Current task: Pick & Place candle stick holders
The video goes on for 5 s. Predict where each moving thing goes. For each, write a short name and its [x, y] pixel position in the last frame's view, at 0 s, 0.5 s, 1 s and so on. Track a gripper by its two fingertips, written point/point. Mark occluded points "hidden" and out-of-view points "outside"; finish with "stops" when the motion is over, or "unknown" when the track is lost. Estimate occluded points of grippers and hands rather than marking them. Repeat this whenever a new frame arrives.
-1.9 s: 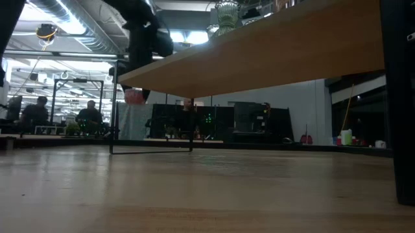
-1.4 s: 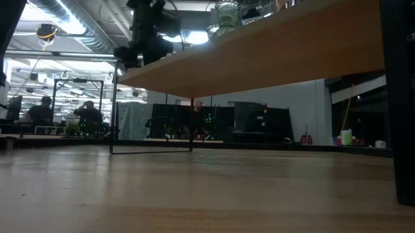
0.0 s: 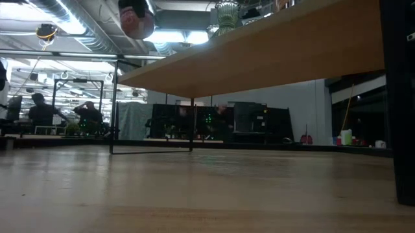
red patterned candle holder: [137, 23] [137, 31] [141, 46] [142, 53] [144, 56] [147, 58] [148, 59] [148, 61] stops
black robot gripper: [136, 16]/[141, 17] [138, 26]/[146, 28] [145, 44]/[154, 45] [147, 52]/[156, 55] [149, 54]/[158, 56] [151, 57]/[160, 59] [152, 57]/[162, 60] [147, 57]/[162, 60] [143, 55]/[162, 54] [144, 52]/[161, 45] [153, 48]/[164, 37]

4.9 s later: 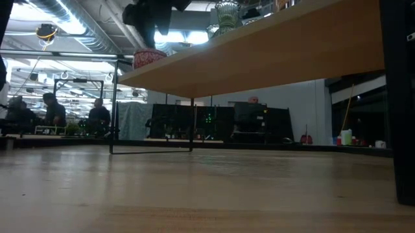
black robot gripper: [152, 50]/[164, 35] [160, 38]/[164, 43] [157, 39]/[160, 43] [153, 45]/[157, 49] [150, 51]/[154, 55] [149, 55]/[153, 60] [152, 45]/[156, 49] [148, 24]/[152, 28] [118, 29]/[123, 34] [88, 41]/[93, 46] [99, 41]/[103, 45]

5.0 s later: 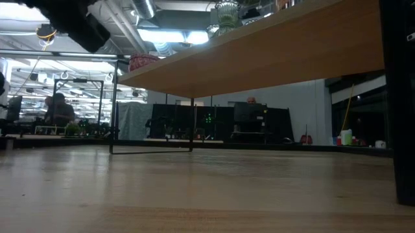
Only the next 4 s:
black robot gripper: [99, 41]/[103, 45] [102, 39]/[107, 43] [102, 38]/[107, 42] [101, 39]/[107, 41] [97, 43]/[103, 46] [95, 44]/[101, 47] [95, 44]/[101, 46] [98, 48]/[104, 50] [101, 52]/[108, 54]

